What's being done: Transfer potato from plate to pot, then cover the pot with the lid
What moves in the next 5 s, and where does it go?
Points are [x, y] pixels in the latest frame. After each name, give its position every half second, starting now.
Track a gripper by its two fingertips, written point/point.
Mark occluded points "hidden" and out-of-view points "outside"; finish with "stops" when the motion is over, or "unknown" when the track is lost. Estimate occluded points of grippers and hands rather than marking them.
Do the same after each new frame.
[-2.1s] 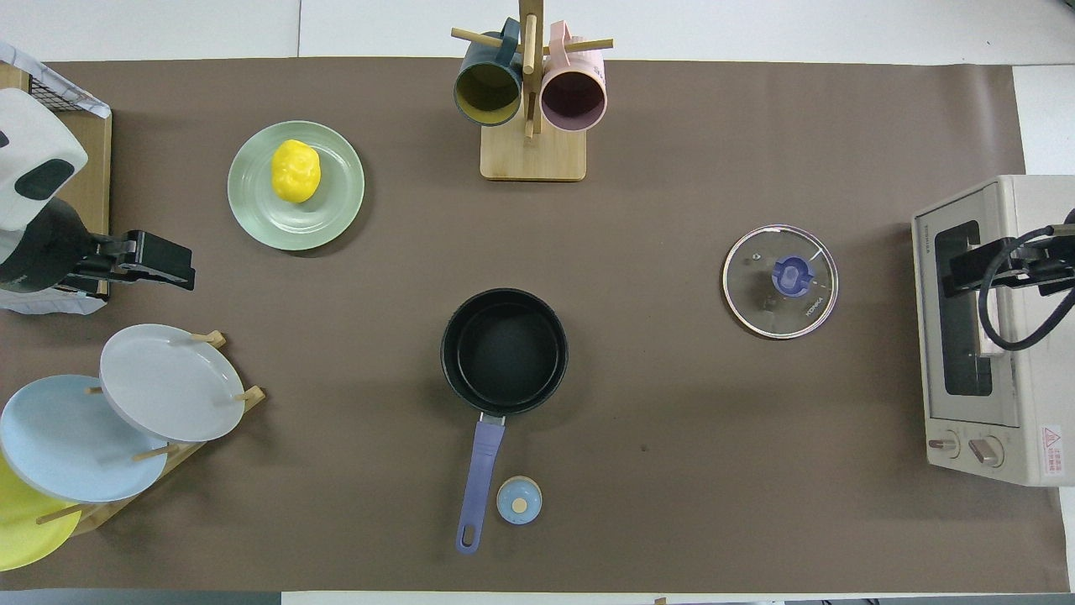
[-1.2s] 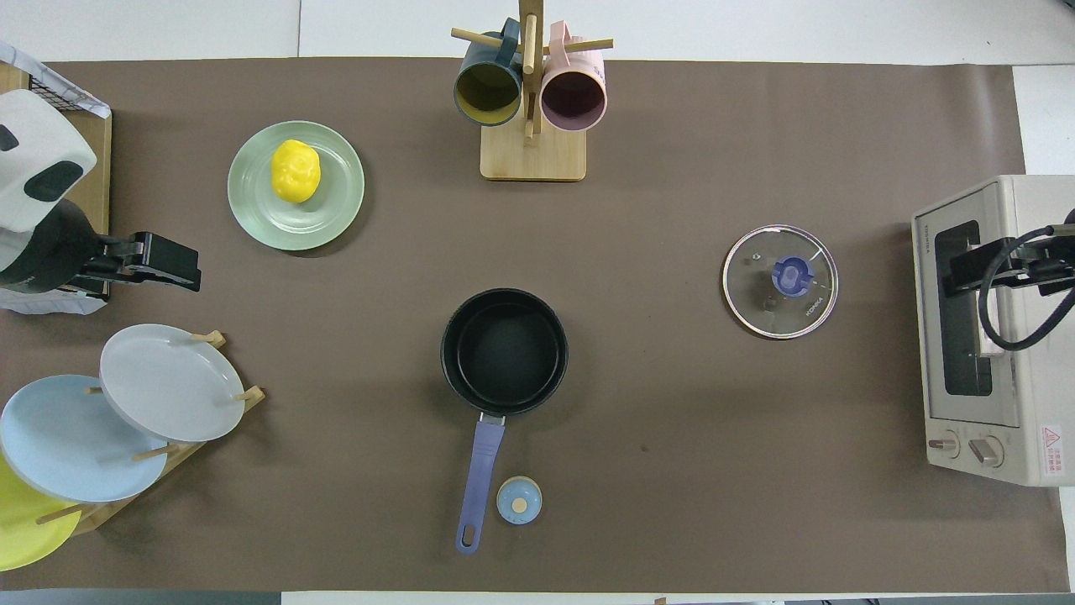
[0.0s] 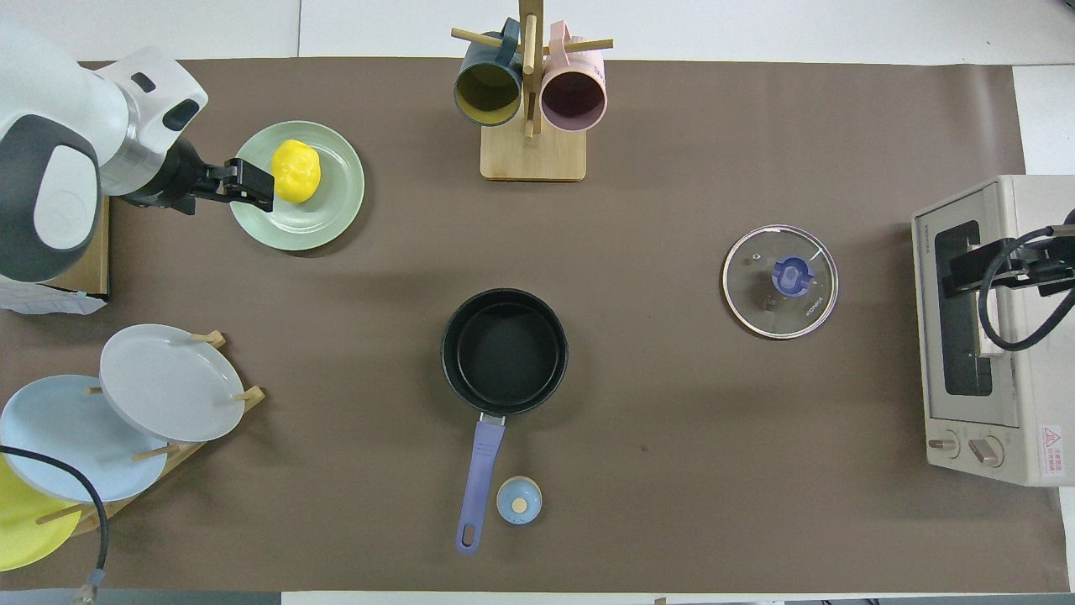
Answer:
yellow potato: [296, 170] [296, 170] [296, 170] [296, 170] [296, 170] [296, 170] [289, 173] [309, 211] [419, 309] [493, 358] [507, 360]
robot's left gripper: [262, 201]/[189, 205] [299, 175]/[236, 178] [308, 166]/[247, 166] [318, 158]/[259, 158] [324, 165]/[265, 162] [322, 167]/[265, 163] [315, 166]/[274, 163] [315, 183]/[265, 194] [445, 294]/[392, 309] [523, 338]/[475, 352] [526, 334]/[481, 347]
robot's right gripper: [1040, 285]/[950, 287] [997, 266]/[912, 274] [889, 249]/[817, 261] [836, 252]/[775, 272] [819, 253]/[763, 277] [808, 259]/[755, 279] [807, 260]/[754, 280] [804, 264]/[757, 282] [796, 271]/[765, 283] [795, 273]/[766, 284] [782, 268]/[757, 279]

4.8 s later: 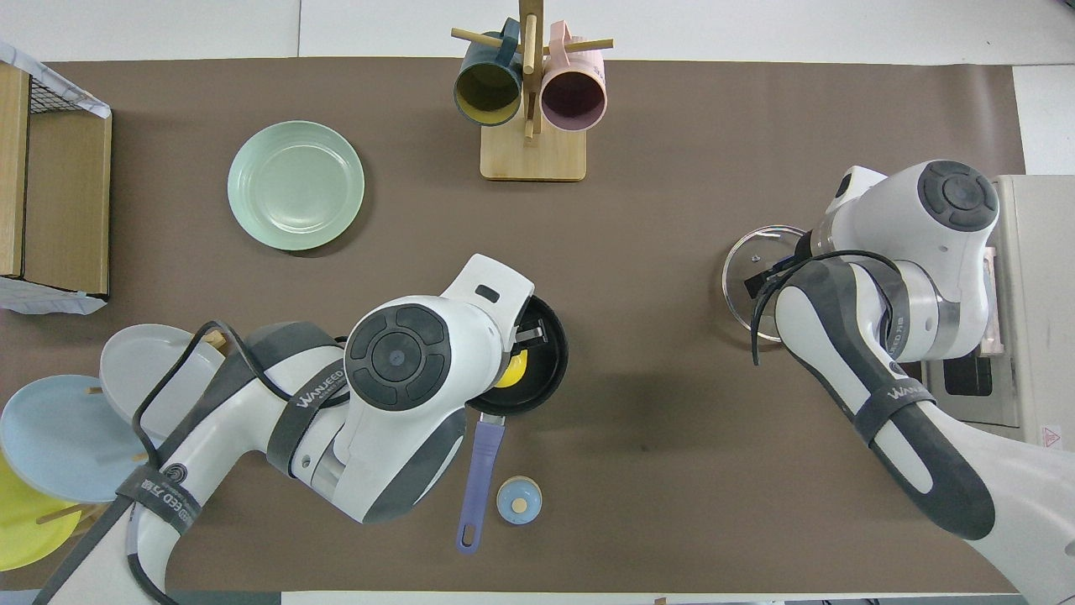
glass lid with blue knob: [779, 284] [738, 279] [715, 282] [688, 286] [679, 286] [642, 290] [598, 296] [556, 306] hidden hidden hidden
robot's left gripper: [522, 335]/[477, 349] [525, 338]/[482, 351] [529, 340]/[487, 352] [528, 343]/[487, 352] [530, 342]/[478, 352] [505, 317]/[443, 330] [343, 230]/[268, 239] [226, 221]/[143, 225] [208, 267]/[120, 269] [217, 280]/[128, 280] [219, 275]/[130, 275]
robot's right gripper: [792, 272]/[764, 283] [748, 267]/[722, 277] [727, 272]/[700, 281] [703, 275]/[675, 283] [693, 277]/[664, 284] [693, 276]/[664, 283] [665, 276]/[635, 280] [548, 311]/[516, 312] [528, 310]/[498, 310] [524, 319]/[493, 320] [525, 327]/[495, 328]

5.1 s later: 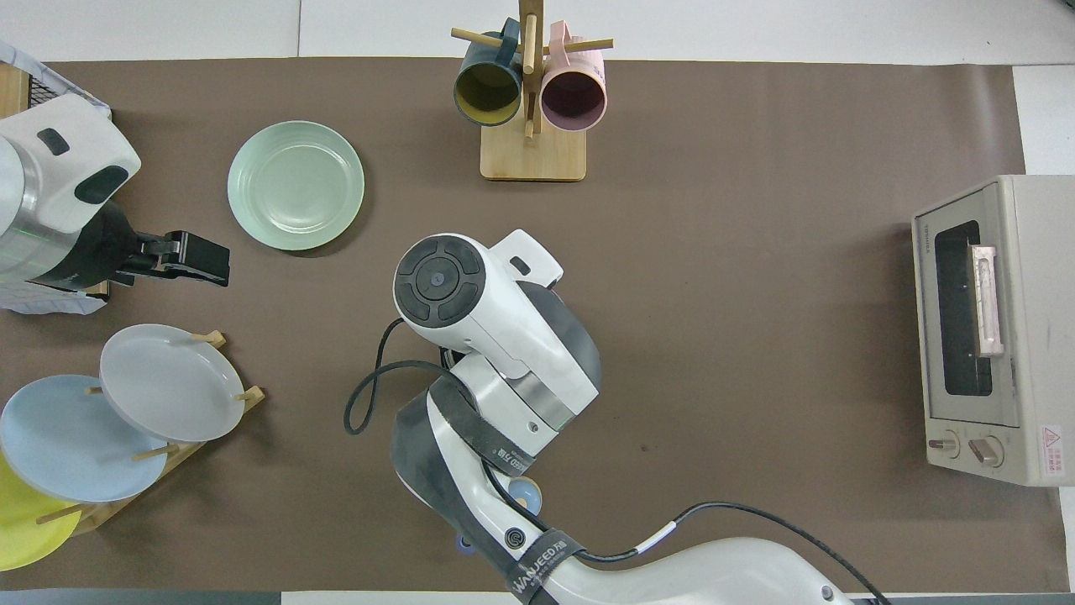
robot's left gripper: [218, 273]/[129, 273] [204, 267]/[115, 265] [194, 265]/[105, 263] [194, 265]/[105, 263] [170, 264]/[81, 262] stops
robot's right gripper: [523, 330]/[493, 330] [514, 339]/[484, 338] [517, 342]/[487, 341] [519, 344]/[489, 344] [521, 347]/[492, 346] [520, 347]/[490, 346] [518, 345]/[486, 343] [527, 346]/[472, 342] [533, 344]/[468, 339] [540, 321]/[474, 313] [641, 260]/[566, 256]

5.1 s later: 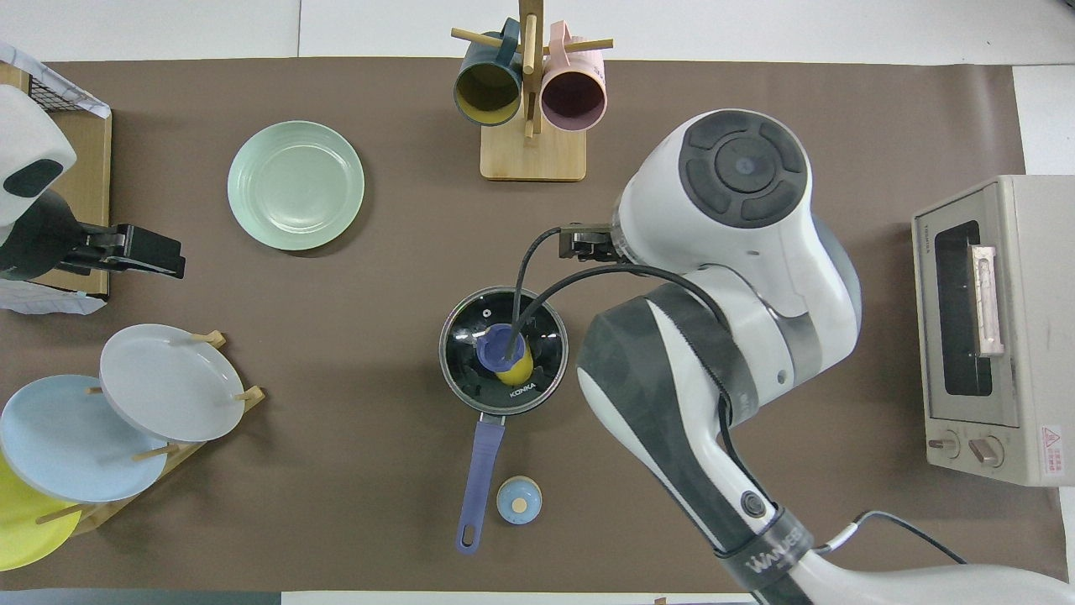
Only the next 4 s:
robot's right gripper: [662, 255]/[588, 252] [849, 254]/[765, 256] [990, 264]/[898, 271] [1006, 268]/[915, 272] [1023, 276]/[931, 278] [1015, 292]/[923, 294] [1031, 292]/[937, 292] [1046, 289]/[952, 288] [1042, 289]/[949, 288]

